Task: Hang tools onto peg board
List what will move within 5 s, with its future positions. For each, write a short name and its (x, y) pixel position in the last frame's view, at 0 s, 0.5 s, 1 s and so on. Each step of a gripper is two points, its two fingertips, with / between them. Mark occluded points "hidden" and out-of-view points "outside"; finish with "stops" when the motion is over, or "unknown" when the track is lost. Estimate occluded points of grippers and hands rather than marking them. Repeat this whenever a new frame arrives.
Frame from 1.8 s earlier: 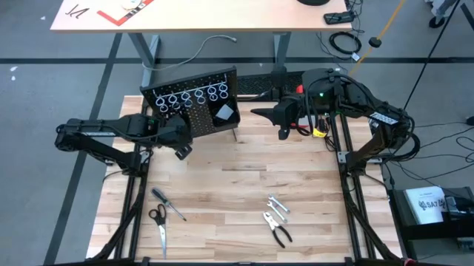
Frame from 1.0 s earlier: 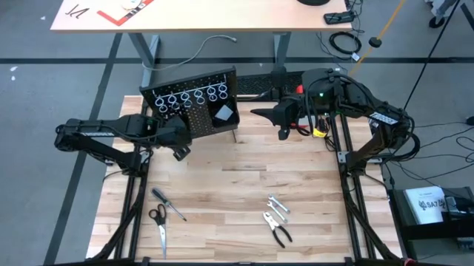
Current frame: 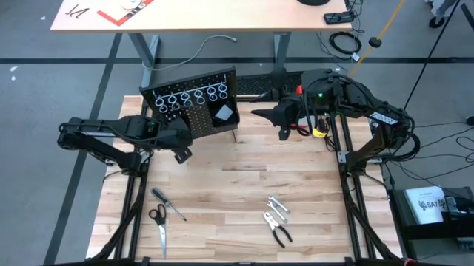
robot's left gripper: (180, 132)/(185, 139) (183, 136)/(187, 142) (182, 136)/(185, 141) (183, 138)/(183, 138) (182, 133)/(182, 134) (182, 122)/(183, 123) (180, 122)/(180, 123) (175, 116)/(175, 116) (170, 111)/(170, 112) stops
robot's right gripper: (250, 111)/(249, 101) (251, 111)/(249, 102) (251, 111)/(249, 101) (251, 111)/(249, 101) (251, 111)/(249, 101) (238, 122)/(236, 113) (224, 115)/(222, 107) (219, 122)/(216, 114) (216, 120)/(214, 112) (214, 121)/(212, 114) (214, 124)/(213, 116)

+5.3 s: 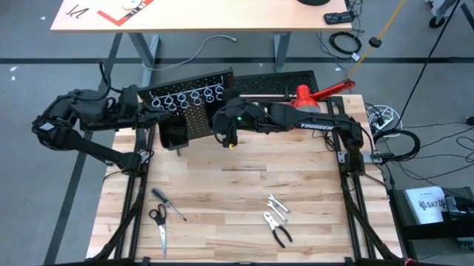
robot's left gripper: (170, 112)/(170, 112) (169, 107)/(170, 107) (156, 100)/(156, 100) (147, 102)/(147, 102) (143, 89)/(143, 90) (149, 90)/(150, 92) (144, 82)/(153, 96) (149, 84)/(157, 98) (154, 85)/(162, 99) stops
robot's right gripper: (212, 121)/(212, 111) (221, 121)/(223, 111) (228, 126)/(231, 115) (221, 130)/(225, 120) (216, 123)/(219, 113) (216, 123)/(219, 113) (217, 126)/(219, 115) (216, 127)/(218, 116) (218, 125)/(219, 115) (216, 122)/(217, 113) (215, 123)/(215, 117)

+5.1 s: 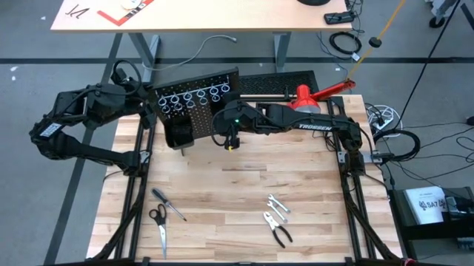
robot's left gripper: (156, 87)/(164, 100) (156, 87)/(164, 100) (156, 87)/(164, 100) (156, 87)/(164, 100) (156, 87)/(164, 100) (157, 86)/(165, 100) (158, 85)/(166, 99) (162, 82)/(170, 95) (160, 76)/(168, 90) (145, 71)/(155, 85) (144, 88)/(152, 101)
robot's right gripper: (215, 124)/(214, 117) (214, 123)/(214, 120) (215, 120)/(215, 120) (214, 119)/(214, 119) (216, 118)/(216, 118) (223, 126)/(223, 126) (264, 161)/(264, 161) (263, 183)/(263, 183) (245, 189)/(245, 189) (254, 197)/(254, 197) (227, 189)/(227, 182)

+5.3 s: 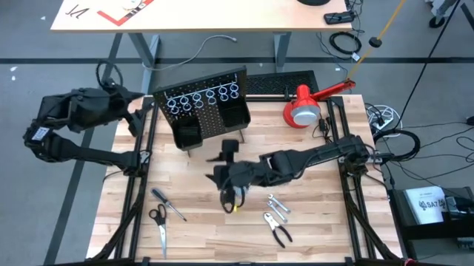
black pegboard with bins: (204, 106) (204, 106) (204, 106) (204, 106) (205, 106) (207, 106) (208, 104) (211, 107) (217, 115) (223, 123) (230, 129)
metal ring tool holder: (203, 95) (203, 95) (203, 95) (204, 95) (205, 96) (206, 96) (206, 95) (210, 98) (218, 106) (226, 114) (234, 121)
robot's left gripper: (146, 95)/(154, 107) (155, 102)/(162, 114) (159, 107)/(166, 118) (156, 100)/(165, 110) (169, 98)/(177, 108) (172, 101)/(178, 109) (176, 106)/(179, 110) (179, 111)/(181, 114) (182, 116)/(183, 120) (189, 124)/(190, 127) (207, 132)/(207, 136)
robot's right gripper: (206, 174)/(207, 161) (195, 146)/(198, 135) (194, 144)/(196, 133) (193, 145)/(195, 133) (193, 147)/(195, 135) (193, 147)/(195, 135) (193, 147)/(195, 135) (193, 147)/(195, 135) (203, 162)/(204, 150) (207, 173)/(208, 162) (217, 174)/(219, 163)

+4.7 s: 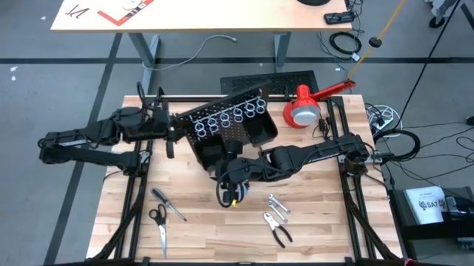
black pegboard with bins: (225, 126) (233, 130) (240, 134) (242, 137) (244, 138) (245, 140) stops
metal ring tool holder: (229, 117) (238, 123) (246, 128) (248, 131) (249, 134) (250, 137) (251, 139) stops
robot's left gripper: (196, 126)/(197, 130) (211, 134)/(211, 138) (213, 136)/(214, 140) (213, 140)/(213, 144) (215, 143)/(215, 147) stops
robot's right gripper: (210, 177)/(212, 165) (221, 173)/(223, 162) (225, 185)/(226, 176) (236, 195)/(237, 188) (218, 180)/(221, 172) (222, 178)/(224, 168) (221, 173)/(225, 162) (221, 175)/(224, 165) (222, 181)/(224, 168) (239, 181)/(242, 167) (229, 181)/(229, 168)

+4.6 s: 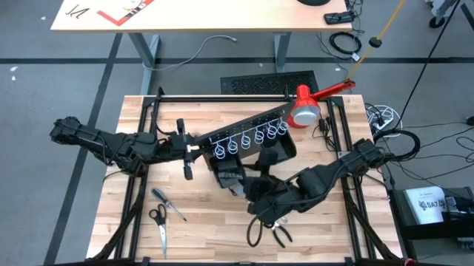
black pegboard with bins: (244, 140) (247, 143) (248, 145) (248, 144) (248, 142) (248, 141) (248, 140) (247, 137) (246, 134) (245, 130) (243, 128)
robot's left gripper: (214, 144)/(215, 148) (216, 147)/(216, 151) (217, 148)/(217, 153) (217, 148)/(217, 153) (217, 148)/(217, 152) (217, 148)/(218, 152) (217, 146)/(217, 151) (215, 142)/(217, 146) (215, 139)/(216, 144) (214, 138)/(215, 142) (213, 134)/(214, 138)
robot's right gripper: (239, 179)/(242, 165) (228, 181)/(228, 169) (224, 172)/(225, 160) (223, 171)/(224, 161) (222, 172)/(223, 163) (223, 170)/(223, 164) (221, 171)/(222, 166) (223, 167)/(223, 162) (222, 170)/(223, 164) (222, 174)/(222, 167) (222, 184)/(222, 177)

